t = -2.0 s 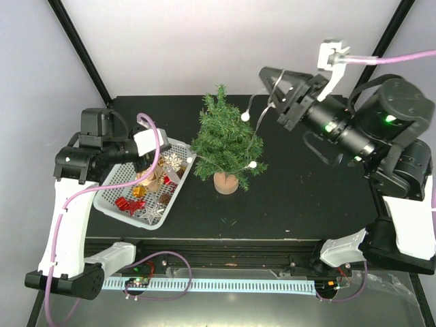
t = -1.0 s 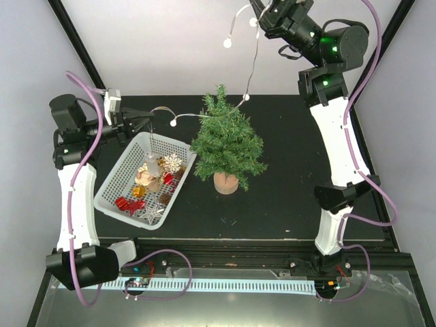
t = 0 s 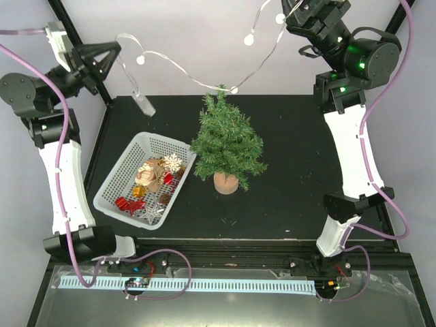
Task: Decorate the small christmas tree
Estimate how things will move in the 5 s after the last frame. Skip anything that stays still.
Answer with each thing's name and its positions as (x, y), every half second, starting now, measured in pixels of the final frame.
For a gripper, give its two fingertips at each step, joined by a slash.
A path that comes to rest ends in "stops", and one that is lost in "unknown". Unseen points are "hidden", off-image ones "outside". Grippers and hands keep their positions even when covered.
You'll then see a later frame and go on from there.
string of white bulb lights: (208, 68) (208, 53) (212, 59) (226, 91) (238, 114) (244, 120) (250, 123) (252, 120) (256, 120) (257, 123) (259, 129)
left gripper: (119, 44)/(121, 48) (126, 33)/(127, 37) (139, 51)/(140, 54) (157, 92)/(158, 94) (174, 120)/(173, 123) (185, 138)/(184, 141) (194, 153)/(193, 156) (196, 150)/(195, 153) (198, 141)/(197, 144) (198, 142)/(197, 145) (197, 142)/(198, 155)
right gripper: (288, 0)/(283, 0) (301, 0)/(296, 0) (306, 11)/(301, 12) (304, 36)/(301, 38) (308, 55)/(304, 58) (314, 61)/(311, 64) (321, 65)/(318, 68) (332, 61)/(328, 63) (338, 62)/(334, 65) (336, 78)/(332, 82) (338, 100)/(333, 104)

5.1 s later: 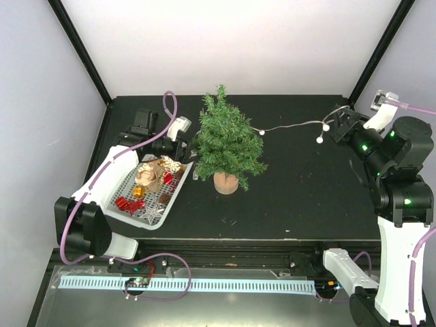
string of white bulb lights: (260, 131) (255, 137) (244, 146) (243, 147) (237, 142) (225, 144) (224, 146) stops
left gripper: (196, 142)/(198, 157) (191, 137)/(192, 141) (163, 99)/(182, 122) (181, 113)/(194, 145) (195, 122)/(202, 157) (211, 132)/(212, 168) (230, 137)/(228, 158) (234, 140)/(231, 156) (233, 146)/(232, 150) (227, 149)/(226, 153) (217, 146)/(216, 149)
right gripper: (338, 106)/(334, 110) (326, 122)/(324, 126) (301, 147)/(299, 151) (297, 150)/(296, 155) (284, 133)/(282, 138) (244, 139)/(243, 143) (235, 144)/(235, 148) (233, 146)/(232, 150) (228, 146)/(228, 151) (226, 147)/(224, 157) (234, 164)/(229, 175)

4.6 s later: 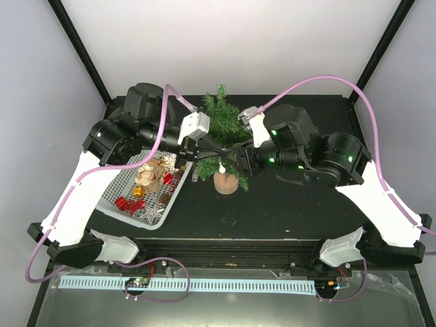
string of white bulb lights: (221, 147) (221, 146) (219, 148) (218, 149) (218, 148) (219, 139) (219, 130) (219, 124) (220, 123) (220, 125) (220, 129)
left gripper: (225, 150)/(225, 153) (215, 145)/(214, 148) (210, 149)/(210, 151) (210, 150)/(209, 153) (208, 146)/(207, 149) (207, 128)/(206, 131) (205, 110)/(205, 114) (203, 94)/(203, 97) (204, 91)/(204, 94) (206, 94)/(206, 97) (207, 99)/(206, 105)
right gripper: (226, 147)/(223, 158) (236, 168)/(231, 179) (217, 165)/(213, 178) (213, 162)/(210, 175) (218, 156)/(218, 165) (222, 135)/(222, 142) (228, 113)/(227, 119) (228, 96)/(226, 100) (229, 89)/(228, 94) (235, 97)/(233, 102) (236, 103)/(234, 107)

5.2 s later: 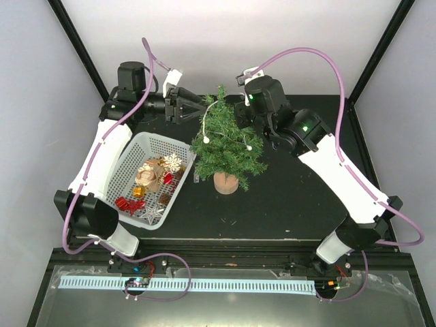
left gripper: (207, 101)/(206, 110) (193, 96)/(194, 107) (179, 91)/(183, 104) (165, 93)/(173, 108) (152, 105)/(168, 122) (144, 136)/(155, 149) (145, 158)/(147, 167) (150, 163)/(149, 173) (155, 162)/(155, 171) (159, 160)/(158, 170) (159, 161)/(159, 170)
right gripper: (236, 104)/(234, 109) (239, 115)/(237, 120) (242, 126)/(240, 132) (251, 134)/(251, 142) (270, 137)/(275, 151) (277, 165)/(281, 177) (274, 181)/(278, 192) (270, 185)/(273, 195) (267, 184)/(269, 194) stops

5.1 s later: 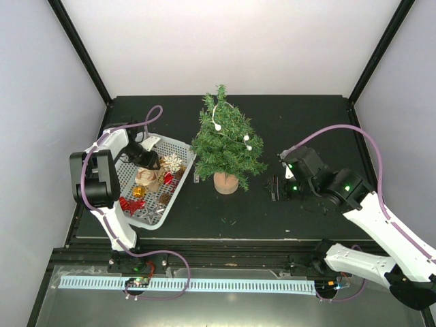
burlap bow: (154, 175) (155, 177) (155, 173) (156, 160) hidden hidden hidden hidden hidden hidden hidden
left gripper: (159, 161)/(159, 170) (158, 165)/(157, 170) (157, 160)/(155, 163) (157, 143)/(155, 146) (174, 141)/(173, 144) (194, 141)/(193, 144) (202, 144)/(201, 147) (206, 149)/(205, 152) (213, 151)/(212, 155) (218, 152)/(217, 155) (220, 153)/(219, 156)
right gripper: (265, 183)/(267, 192) (263, 183)/(265, 191) (263, 183)/(266, 191) (264, 184)/(267, 193) (266, 185)/(269, 194) (268, 186)/(270, 194) (268, 186)/(271, 195) (268, 187)/(270, 196) (269, 189)/(272, 197) stops

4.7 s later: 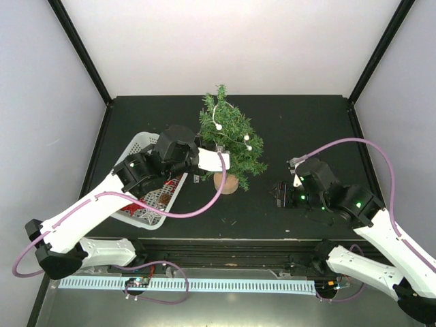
burlap bow: hidden hidden (219, 155) (216, 153) (211, 150) stops
left gripper: (219, 153)/(219, 156) (221, 153)/(220, 157) (222, 152)/(221, 156) (214, 141)/(216, 154) (204, 126)/(209, 152) (167, 109)/(181, 138) (135, 126)/(145, 140) (145, 151)/(149, 161) (139, 161)/(138, 170) (128, 173)/(128, 183) (134, 179)/(136, 187)

